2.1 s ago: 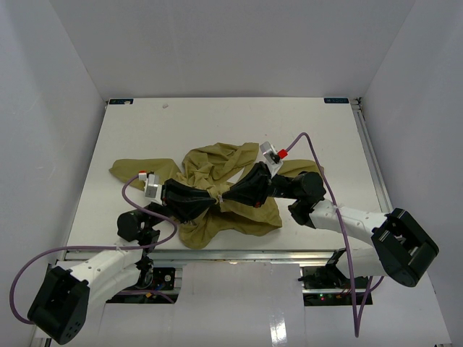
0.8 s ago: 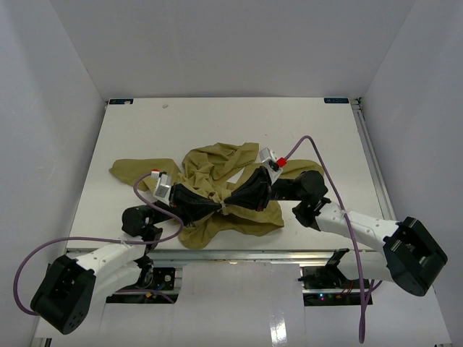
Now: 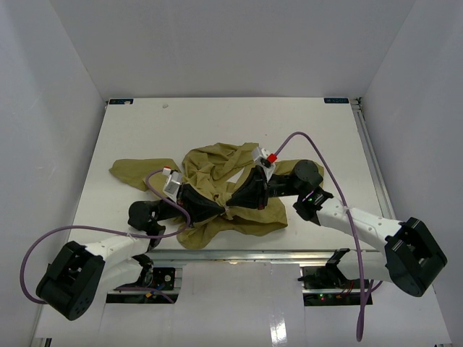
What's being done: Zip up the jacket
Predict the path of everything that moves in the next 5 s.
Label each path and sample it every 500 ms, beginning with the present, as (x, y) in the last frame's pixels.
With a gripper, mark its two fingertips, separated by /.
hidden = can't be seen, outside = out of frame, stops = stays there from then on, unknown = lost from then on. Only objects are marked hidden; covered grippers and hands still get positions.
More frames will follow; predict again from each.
robot's right gripper: (226, 201)/(226, 201) (228, 202)/(228, 202) (230, 198)/(232, 194) (243, 192)/(246, 189) (238, 217)/(241, 211) (230, 219)/(233, 213) (226, 215)/(230, 209) (224, 215)/(226, 211) (225, 211)/(225, 211) (223, 206)/(223, 206) (222, 204)/(224, 201)

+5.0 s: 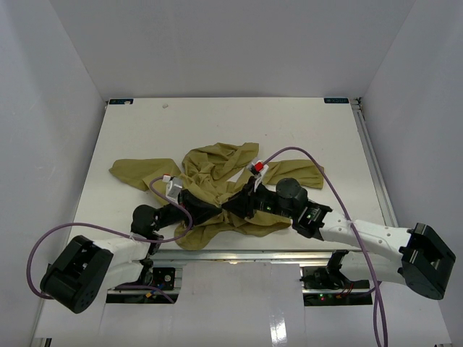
robot's right gripper: (222, 204)/(224, 201) (225, 208)/(228, 204) (242, 208)/(246, 204) (226, 207)/(230, 203) (223, 215)/(228, 210) (219, 216)/(224, 211) (216, 217)/(222, 212) (213, 219)/(221, 213) (221, 215)/(221, 215) (223, 212)/(223, 212) (222, 206)/(222, 206)

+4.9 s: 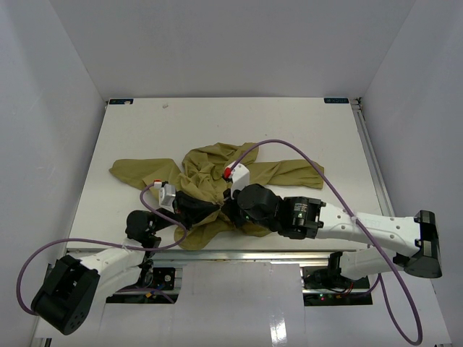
robot's right gripper: (222, 208)/(222, 208) (219, 199)/(219, 199) (215, 199)/(215, 199) (215, 201)/(216, 200) (202, 186)/(210, 182) (220, 177)/(230, 168) (235, 195)/(236, 181) (227, 220)/(223, 211) (227, 220)/(223, 212) (225, 219)/(220, 211) (222, 216)/(219, 211)

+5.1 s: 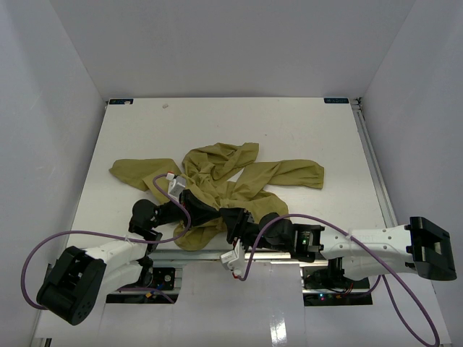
olive green jacket: (217, 189) (217, 189) (217, 189) (217, 189) (218, 189) (230, 183) (258, 162) (239, 161) (216, 164) (210, 166) (208, 167)
robot's left gripper: (221, 213)/(221, 213) (221, 213)/(221, 213) (221, 213)/(221, 213) (220, 208)/(220, 208) (218, 209)/(218, 209) (217, 208)/(217, 208) (203, 182)/(203, 182) (160, 147)/(160, 147) (149, 152)/(157, 148) (145, 140)/(165, 135) (163, 148)/(182, 148)
robot's right gripper: (222, 217)/(219, 211) (220, 217)/(219, 214) (217, 214)/(217, 214) (211, 201)/(211, 201) (219, 165)/(219, 165) (246, 135)/(246, 135) (295, 92)/(295, 92) (306, 86)/(306, 86) (329, 94)/(330, 94) (280, 113)/(299, 113) (275, 152)/(297, 151)

